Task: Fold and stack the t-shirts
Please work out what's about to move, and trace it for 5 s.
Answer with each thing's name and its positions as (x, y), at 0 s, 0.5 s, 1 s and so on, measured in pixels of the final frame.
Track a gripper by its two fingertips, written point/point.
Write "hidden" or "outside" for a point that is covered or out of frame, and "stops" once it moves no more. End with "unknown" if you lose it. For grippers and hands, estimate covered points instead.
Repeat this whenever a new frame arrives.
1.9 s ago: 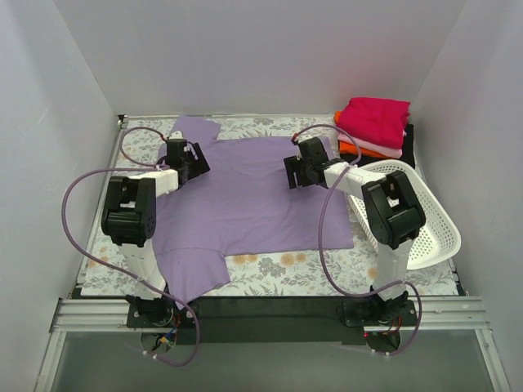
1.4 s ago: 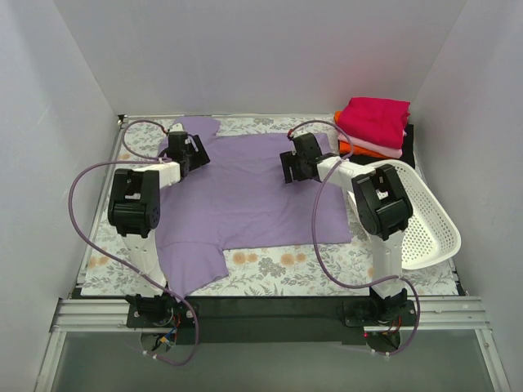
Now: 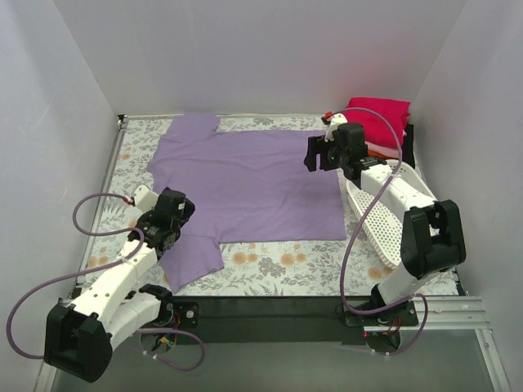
robot's left gripper: (169, 223)/(184, 205) (159, 259)/(173, 238) (163, 275)/(178, 256) (167, 282)/(180, 265) (173, 275)/(178, 270) (174, 278)/(185, 265) (181, 276)/(183, 274) (191, 250)/(194, 248) (203, 228)/(206, 226) (199, 222)/(201, 220) (198, 224)/(201, 223)
robot's right gripper: (305, 161)/(324, 157) (314, 158)/(333, 156) (319, 157)/(337, 155) (320, 157)/(338, 156) (321, 157)/(339, 156) (321, 158)/(339, 157) (321, 158)/(339, 157) (321, 158)/(339, 157) (321, 169)/(338, 169) (312, 193)/(331, 190) (322, 224)/(343, 221)

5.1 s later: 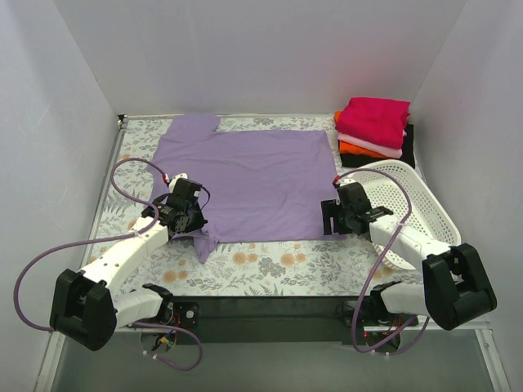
purple t-shirt: (241, 186) (241, 186) (242, 187) (243, 188) (244, 184) (244, 176) (244, 173) stops
robot's left gripper: (198, 224)/(201, 223) (197, 222)/(200, 221) (197, 221)/(200, 219) (199, 217)/(201, 216) (203, 201)/(206, 200) (200, 181)/(203, 181) (193, 170)/(196, 169) (186, 163)/(189, 162) (186, 161)/(188, 160) (176, 156)/(189, 151) (164, 156)/(188, 146)
robot's right gripper: (325, 228)/(347, 225) (330, 233)/(346, 232) (334, 238)/(337, 238) (334, 241)/(337, 240) (327, 216)/(330, 215) (329, 200)/(332, 199) (328, 185)/(331, 184) (332, 183)/(335, 182) (329, 177)/(331, 176) (323, 173)/(335, 170) (309, 159)/(328, 154)

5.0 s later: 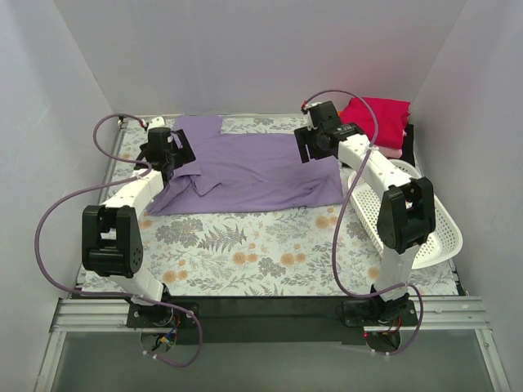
robot's left gripper: (165, 162)/(188, 153) (171, 195)/(193, 185) (159, 196)/(182, 187) (148, 188)/(171, 182) (144, 177)/(167, 171) (136, 173)/(159, 166) (165, 160)/(191, 152) (179, 206)/(203, 198) (174, 206)/(198, 197) (165, 205)/(189, 194) (163, 207)/(186, 195)
robot's right gripper: (306, 158)/(325, 153) (314, 190)/(333, 184) (316, 196)/(334, 191) (318, 203)/(337, 198) (315, 206)/(334, 201) (306, 216)/(324, 211) (313, 210)/(332, 205) (313, 200)/(333, 195) (312, 206)/(332, 201) (314, 209)/(334, 205) (313, 191)/(329, 187)

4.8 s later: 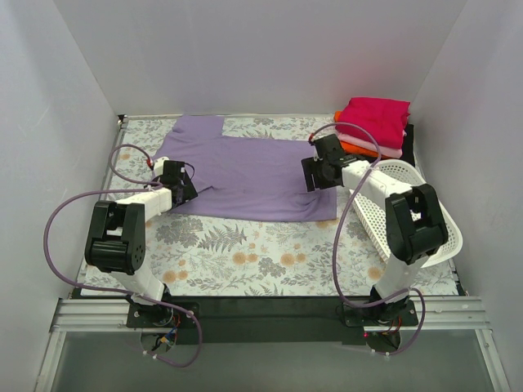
robot's left gripper: (163, 206)/(186, 195) (163, 207)/(186, 195) (163, 207)/(186, 196) (163, 207)/(186, 196) (163, 207)/(186, 196) (163, 207)/(186, 196) (163, 207)/(186, 196) (163, 207)/(186, 196) (163, 207)/(186, 196) (164, 206)/(187, 195) (172, 189)/(194, 178)
robot's right gripper: (311, 188)/(329, 184) (316, 191)/(321, 189) (314, 183)/(324, 181) (321, 187)/(335, 184) (320, 194)/(329, 192) (316, 195)/(324, 193) (319, 194)/(322, 194) (328, 189)/(331, 188) (334, 196)/(337, 195) (317, 187)/(330, 184) (301, 178)/(314, 173)

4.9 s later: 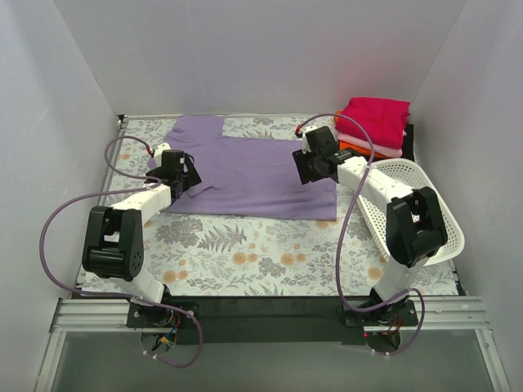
robot's left gripper: (169, 190)/(192, 179) (179, 187)/(193, 179) (183, 182)/(188, 179) (187, 171)/(189, 170) (195, 161)/(197, 160) (200, 163)/(212, 157) (194, 166)/(210, 157) (198, 173)/(215, 164) (215, 162)/(230, 154) (166, 158)/(185, 146) (155, 181)/(172, 170)
robot's right gripper: (302, 178)/(314, 174) (302, 179)/(314, 175) (301, 178)/(313, 174) (301, 179)/(313, 174) (300, 180)/(313, 175) (299, 184)/(312, 179) (299, 184)/(311, 179) (295, 183)/(308, 178) (296, 183)/(308, 177) (292, 178)/(304, 173) (288, 180)/(300, 175)

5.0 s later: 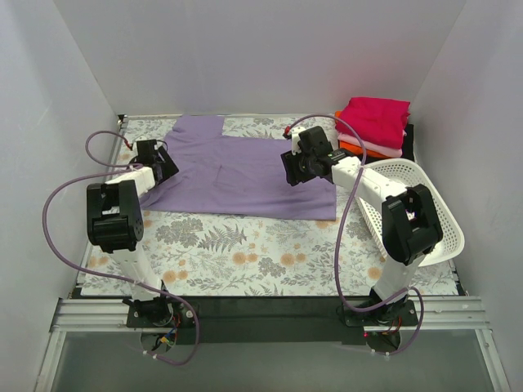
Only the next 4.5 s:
robot's left gripper: (155, 182)/(172, 171) (156, 177)/(162, 174) (154, 176)/(156, 174) (138, 175)/(155, 164) (139, 190)/(156, 180) (144, 189)/(153, 183) (148, 190)/(151, 189) (141, 183)/(143, 182) (139, 183)/(142, 182) (132, 178)/(136, 175)
robot's right gripper: (288, 180)/(300, 175) (288, 180)/(300, 175) (288, 182)/(300, 176) (290, 186)/(302, 181) (288, 189)/(300, 184) (289, 187)/(301, 181) (290, 188)/(302, 183) (294, 197)/(306, 192) (306, 211)/(319, 207) (313, 214)/(327, 210)

